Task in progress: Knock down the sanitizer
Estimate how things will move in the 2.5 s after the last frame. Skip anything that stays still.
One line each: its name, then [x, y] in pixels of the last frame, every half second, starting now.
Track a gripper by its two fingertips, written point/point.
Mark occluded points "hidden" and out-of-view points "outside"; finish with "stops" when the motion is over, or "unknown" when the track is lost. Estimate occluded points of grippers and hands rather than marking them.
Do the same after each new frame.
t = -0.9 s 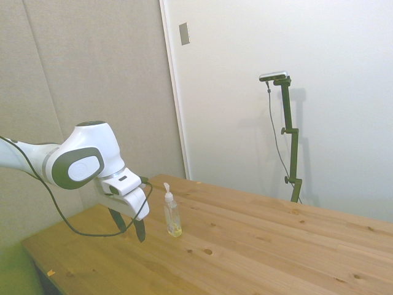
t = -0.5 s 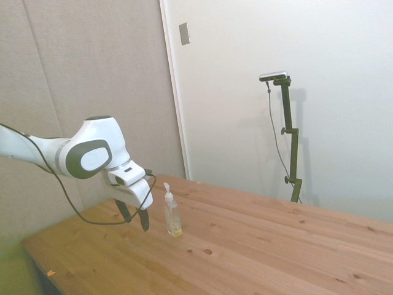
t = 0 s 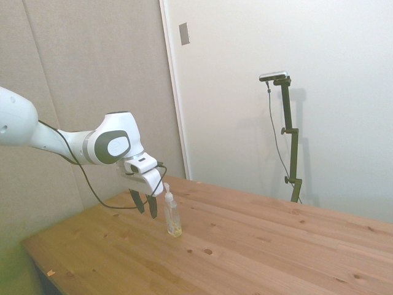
clear sanitizer pump bottle: [172, 214] [172, 214] [186, 216] [195, 217] stops
gripper: [155, 215]/[142, 209] [159, 213]/[153, 210] [174, 208]/[173, 207] [167, 205]/[167, 205] [149, 214]/[149, 214] [144, 222]/[139, 221]

